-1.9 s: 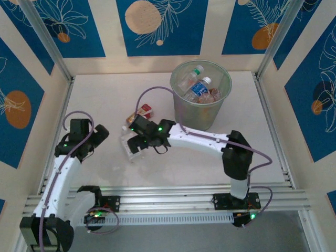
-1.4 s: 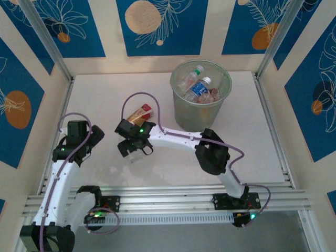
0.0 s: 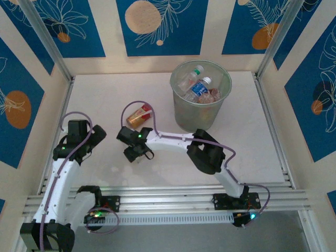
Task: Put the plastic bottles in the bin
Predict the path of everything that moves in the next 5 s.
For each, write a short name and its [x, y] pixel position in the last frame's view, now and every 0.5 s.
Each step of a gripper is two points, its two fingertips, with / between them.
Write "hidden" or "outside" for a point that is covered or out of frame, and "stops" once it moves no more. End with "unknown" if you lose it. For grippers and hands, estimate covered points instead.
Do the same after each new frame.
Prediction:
clear square bottle with white label: [134, 146] [138, 126] [146, 118] [146, 114] [146, 111] [145, 111] [148, 112] [151, 110] [176, 83] [202, 75] hidden
robot's left gripper: [84, 146]/[99, 133] [107, 125]/[119, 117] [133, 117]/[144, 114] [138, 112]/[146, 110] [143, 109]/[146, 109] [145, 104]/[147, 107] [149, 105]/[150, 111] [149, 99]/[152, 111] [136, 93]/[147, 104] [130, 97]/[144, 104] [127, 99]/[143, 103]
robot's right gripper: [132, 155]/[143, 147] [136, 140]/[149, 131] [142, 131]/[156, 122] [140, 127]/[155, 118] [139, 127]/[156, 115] [162, 121]/[172, 106] [152, 120]/[156, 108] [152, 115]/[154, 109] [177, 87]/[186, 83] [205, 66]/[215, 64] [208, 66]/[218, 63]

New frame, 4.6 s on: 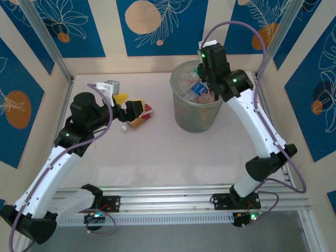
clear square bottle with white label: [208, 76] hidden hidden hidden hidden [216, 82] [217, 80] stops
robot's left gripper: [128, 96]/[144, 101] [126, 100]/[143, 103] [125, 100]/[142, 102] [125, 101]/[141, 103] [125, 101]/[142, 103] [125, 101]/[142, 103] [125, 101]/[142, 102] [123, 101]/[140, 101] [118, 102]/[137, 102] [125, 105]/[141, 113] [129, 108]/[143, 118]
robot's right gripper: [207, 66]/[218, 63] [208, 68]/[217, 64] [214, 77]/[222, 73] [216, 78]/[225, 74] [212, 73]/[227, 66] [211, 66]/[222, 62] [210, 69]/[221, 66] [213, 69]/[220, 67] [212, 68]/[220, 66] [202, 68]/[219, 64] [204, 68]/[228, 64]

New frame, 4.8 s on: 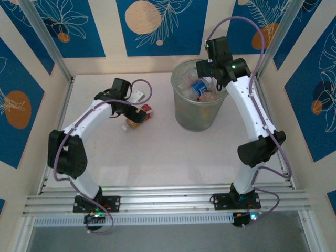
orange and red labelled bottle: [139, 117] [139, 117] [138, 114] [138, 100] [137, 85] [146, 76] [168, 75] [191, 73] [199, 75] [198, 77] [196, 76]
robot's left gripper: [128, 107]/[142, 116] [130, 108]/[144, 118] [130, 111]/[143, 120] [130, 112]/[139, 118] [127, 102]/[137, 107] [142, 65]/[153, 70] [183, 64]/[193, 68] [197, 69]/[207, 70] [192, 70]/[206, 71] [189, 69]/[203, 70] [189, 66]/[200, 66]
robot's right gripper: [203, 67]/[223, 63] [204, 71]/[229, 67] [208, 74]/[234, 71] [209, 75]/[235, 72] [212, 76]/[239, 74] [215, 78]/[241, 77] [221, 75]/[248, 77] [223, 74]/[249, 76] [217, 72]/[241, 74] [215, 71]/[239, 74] [207, 70]/[230, 71]

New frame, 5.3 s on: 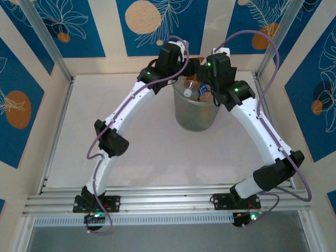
robot's left gripper: [188, 63]/[197, 63] [174, 57]/[184, 55] [149, 54]/[161, 52] [130, 56]/[145, 53] [124, 59]/[140, 57] [122, 63]/[138, 61] [122, 64]/[137, 62] [118, 63]/[134, 61] [107, 67]/[129, 64] [81, 105]/[103, 100] [84, 130]/[105, 126]
robot's right gripper: [204, 69]/[226, 70] [197, 67]/[212, 67] [194, 65]/[207, 66] [191, 61]/[204, 61] [190, 62]/[204, 60] [195, 68]/[206, 67] [195, 65]/[205, 64] [193, 63]/[205, 62] [192, 64]/[209, 62] [224, 111]/[248, 115] [227, 127]/[248, 131]

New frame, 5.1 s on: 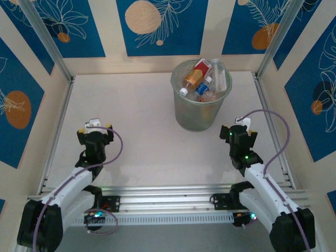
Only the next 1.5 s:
robot's left gripper: [85, 129]/[105, 126] [91, 128]/[110, 127] [99, 121]/[118, 122] [99, 120]/[117, 121]
robot's right gripper: [228, 126]/[248, 130] [221, 123]/[240, 125] [216, 119]/[233, 120] [214, 117]/[231, 117]

